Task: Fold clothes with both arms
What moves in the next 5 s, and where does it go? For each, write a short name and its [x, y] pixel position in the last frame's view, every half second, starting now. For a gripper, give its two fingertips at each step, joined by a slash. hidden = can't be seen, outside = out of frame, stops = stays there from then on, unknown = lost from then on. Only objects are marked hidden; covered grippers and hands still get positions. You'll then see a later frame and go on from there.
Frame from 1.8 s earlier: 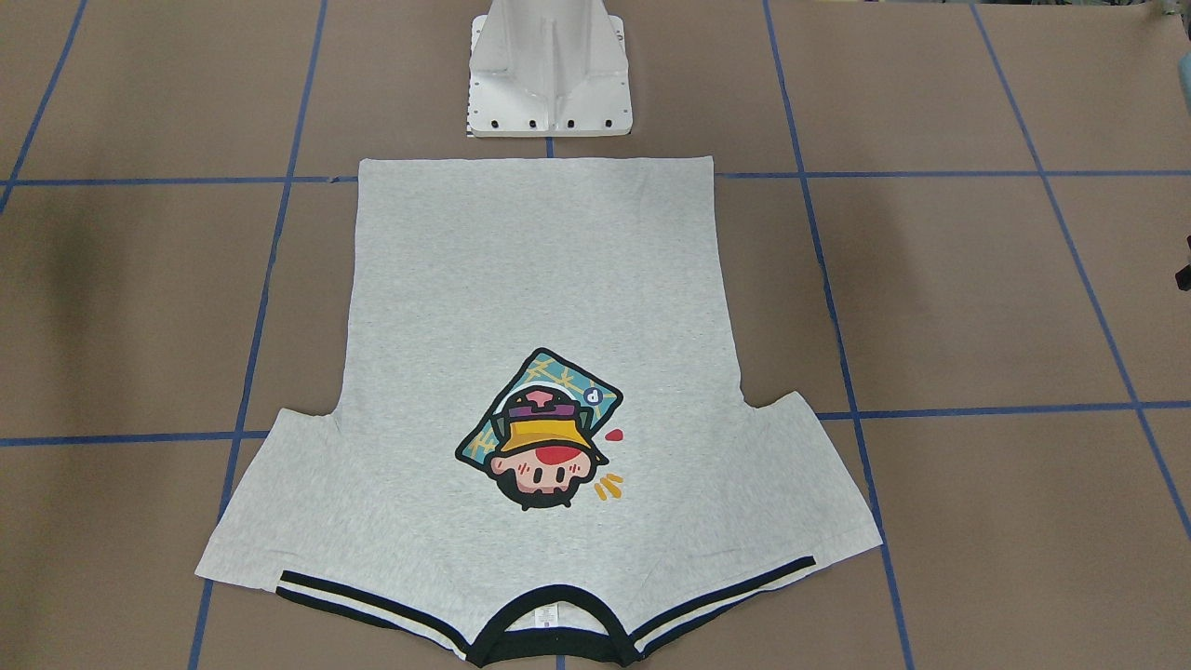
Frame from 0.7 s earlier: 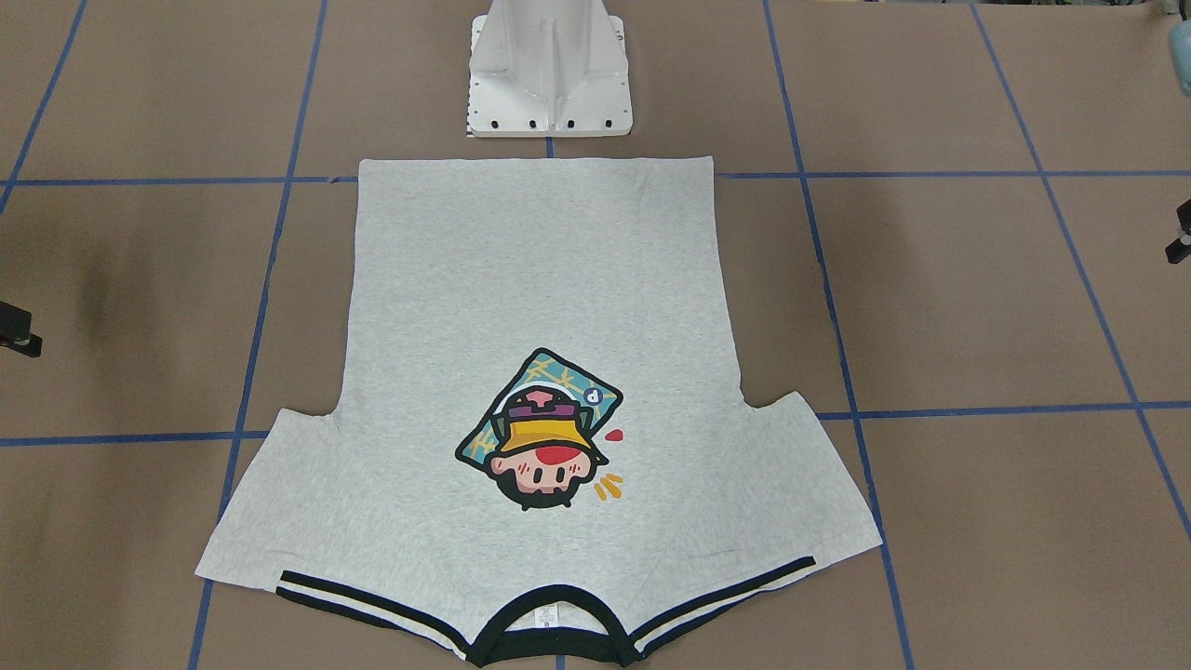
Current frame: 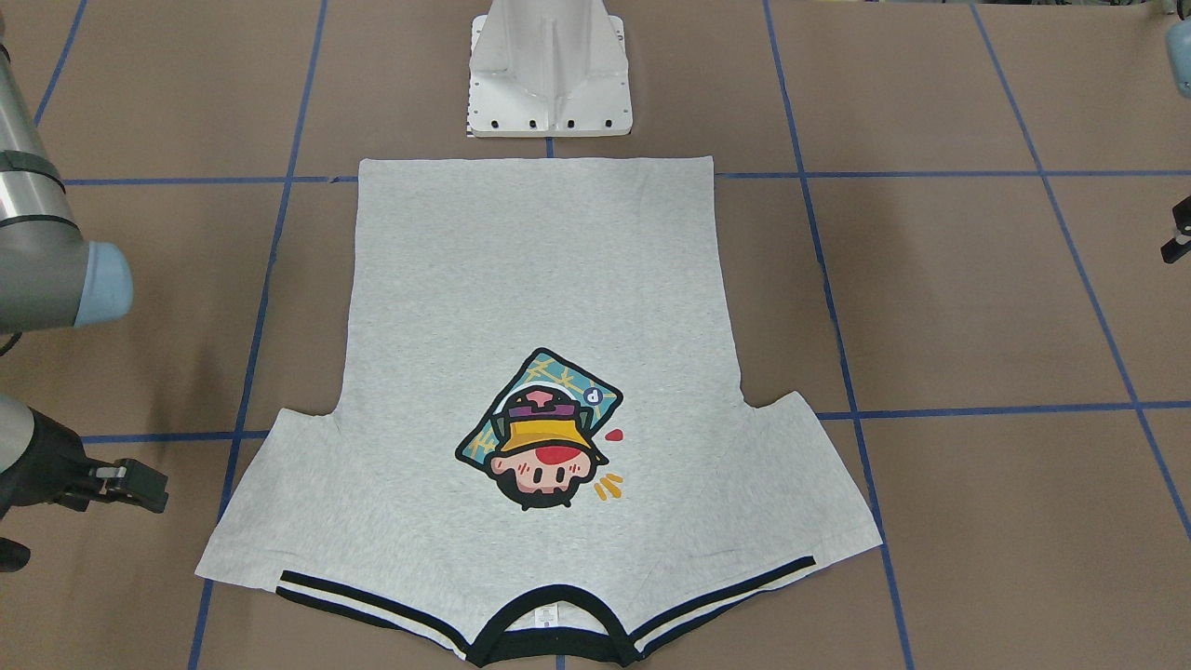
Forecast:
robot's right gripper: [163, 503]/[90, 503] [204, 546]/[135, 543] [226, 564]/[162, 555] [234, 565]/[178, 554] [236, 564]/[192, 556] [226, 562]/[213, 560] [230, 560]/[230, 560] [312, 532]/[311, 532] [422, 519]/[421, 519] [436, 542]/[435, 542] [434, 553]/[432, 552]

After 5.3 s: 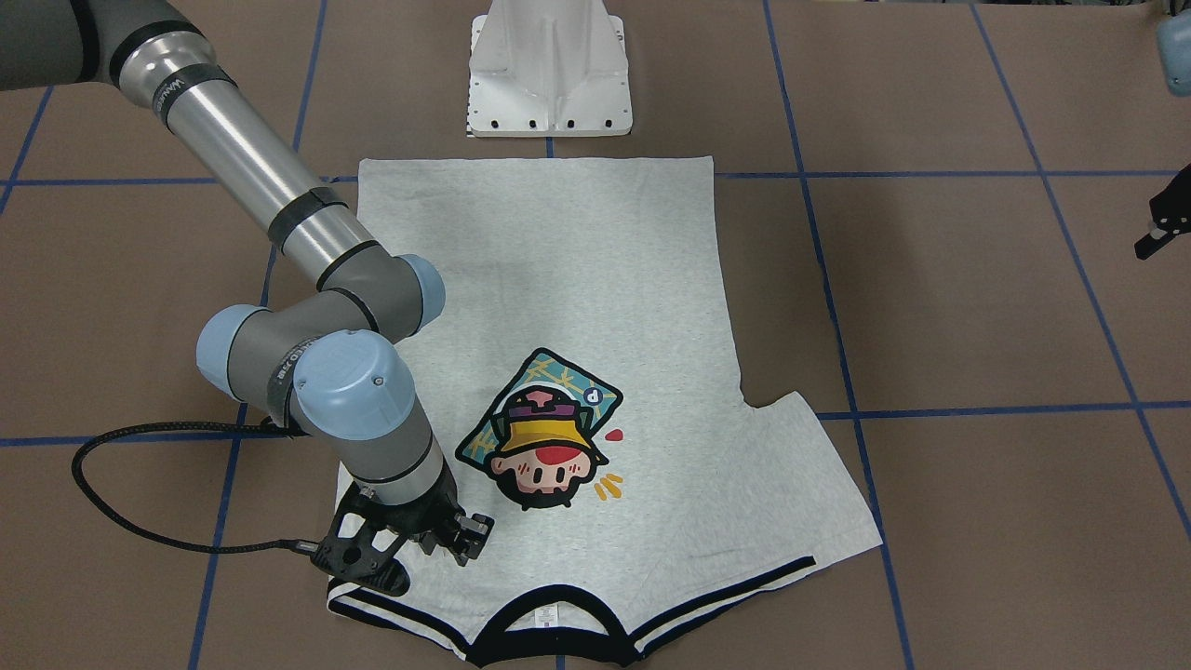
robot's left gripper: outside/[1142, 256] outside/[1138, 296] [1074, 388]/[1000, 373] [992, 460]/[931, 456] [931, 502]/[873, 505] [901, 521]/[854, 524] [883, 525]/[844, 529] [880, 525]/[848, 529] [873, 528]/[856, 530] [848, 532]/[846, 532] [762, 524]/[761, 524]
robot's right gripper: [460, 557]/[437, 550] [474, 552]/[403, 533] [361, 475]/[297, 461] [269, 419]/[212, 408] [252, 412]/[196, 400] stops

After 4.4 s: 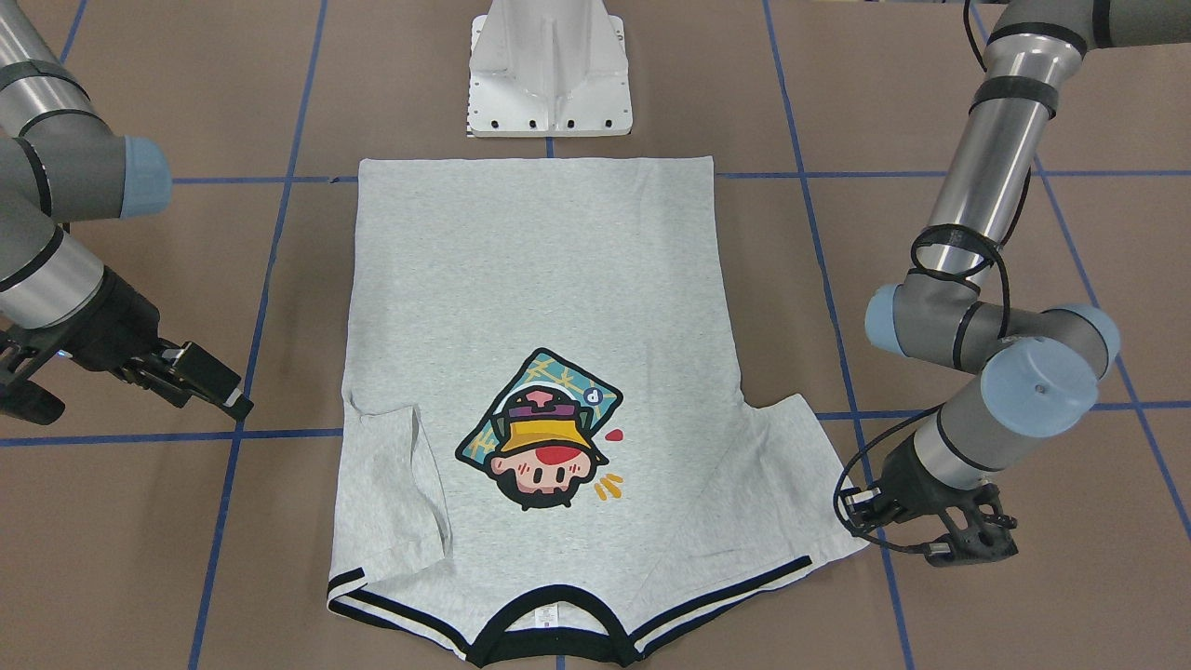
robot's left gripper: [853, 531]/[852, 531] [781, 528]/[779, 528] [693, 529]/[691, 529] [691, 552]/[689, 552] [699, 561]/[696, 562] [703, 511]/[657, 509] [741, 399]/[694, 388] [789, 305]/[736, 282] [797, 286]/[742, 260] stops
robot's right gripper: [247, 414]/[191, 402] [247, 412]/[191, 401] [244, 413]/[188, 401] [243, 414]/[187, 402] [243, 413]/[188, 401] [257, 381]/[203, 371] [327, 299]/[271, 290] [367, 251]/[317, 235] [389, 215]/[347, 194] [397, 183]/[360, 158] [392, 178]/[355, 153]

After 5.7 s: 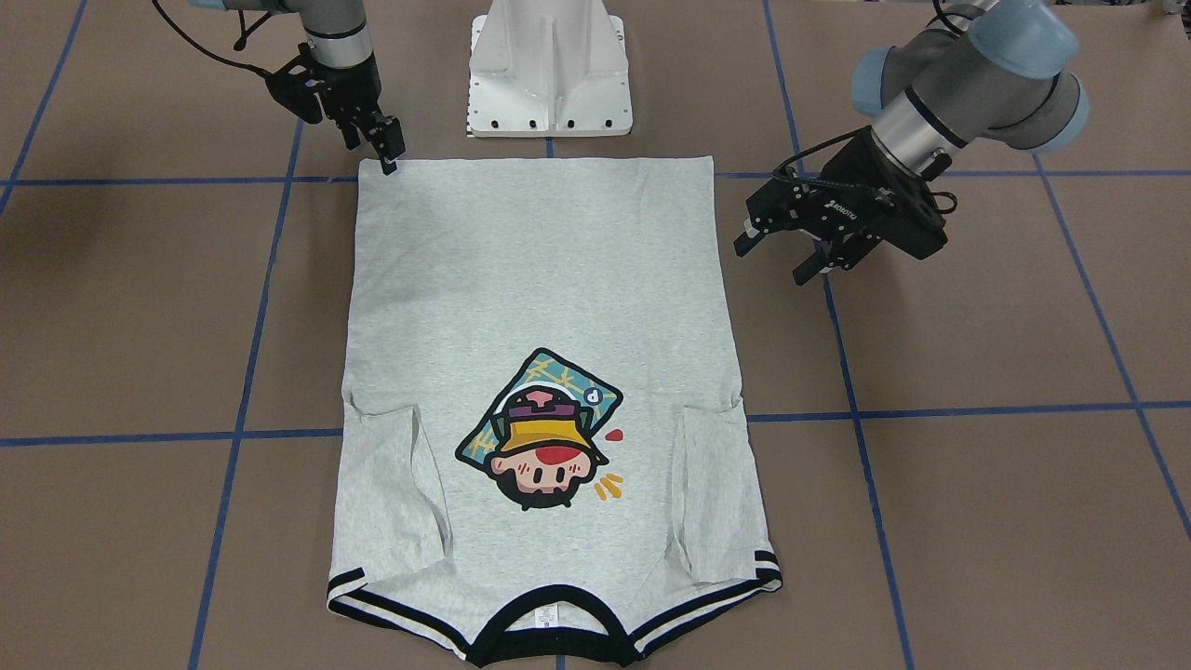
robot's left gripper: [792, 282]/[737, 255] [795, 283]/[741, 256] [797, 283]/[742, 256] [792, 277]/[741, 258] [771, 235]/[732, 233] [734, 193]/[699, 200] [723, 167]/[687, 177] [717, 151]/[683, 163] [716, 154]/[688, 164] [716, 159]/[693, 168] [704, 164]/[703, 164]
robot's right gripper: [389, 174]/[356, 151] [386, 175]/[358, 156] [376, 172]/[368, 166] [379, 161]/[378, 161] [387, 143]/[386, 142] stops

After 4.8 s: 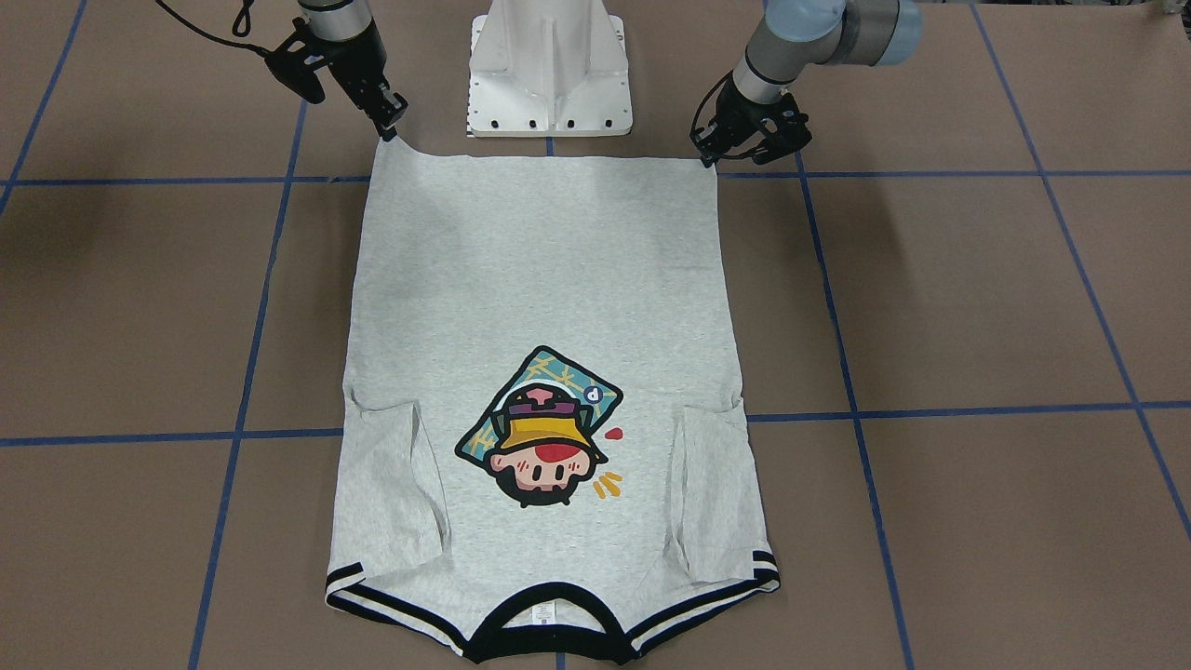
grey cartoon-print T-shirt: [545, 404] [544, 394] [542, 384] [543, 394] [545, 422] [547, 451] [548, 464] [550, 475] [552, 481] stops
robot's left gripper: [709, 164]/[700, 167] [697, 153]/[696, 153] [688, 116]/[687, 117] [689, 111]/[688, 111] [703, 239]/[701, 239] [750, 362]/[749, 363] [770, 444]/[769, 444] [783, 513]/[781, 513] [803, 538]/[801, 538] [804, 547]/[802, 548] [827, 555]/[806, 560]
robot's right gripper: [390, 139]/[389, 139] [390, 135]/[389, 134] [386, 116]/[386, 116] [371, 133]/[370, 132] [377, 220]/[376, 219] [326, 331]/[325, 331] [318, 439]/[317, 438] [323, 516]/[322, 516] [302, 545]/[301, 544] [311, 551]/[310, 550] [323, 554]/[315, 547]

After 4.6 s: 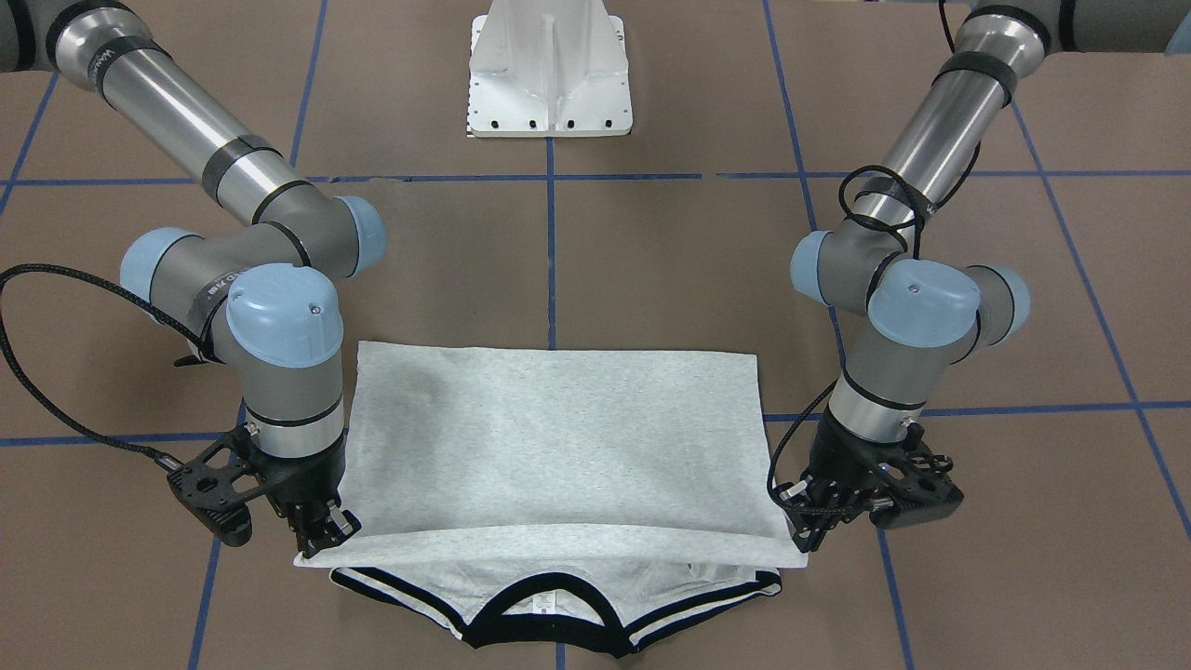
grey cartoon-print T-shirt: [555, 488] [555, 489] [555, 490] [555, 490] [555, 490] [555, 490] [531, 449] [480, 360] [449, 283] [441, 244] [441, 244]
robot's left gripper: [804, 548]/[802, 548] [836, 558]/[810, 563] [859, 565]/[824, 572] [860, 563]/[823, 570] [859, 562]/[821, 569] [858, 562]/[821, 569] [856, 561]/[818, 567] [819, 500]/[784, 502] [776, 436]/[745, 438] [710, 315]/[681, 317] [659, 253]/[627, 262]
robot's right gripper: [312, 551]/[311, 550] [328, 555]/[314, 543] [349, 470]/[325, 451] [370, 387]/[344, 367] [378, 367]/[353, 349] [374, 365]/[354, 349] [366, 333]/[364, 332] [346, 199]/[344, 198] [383, 75]/[381, 74] [398, 72]/[372, 58] [398, 200]/[357, 171]

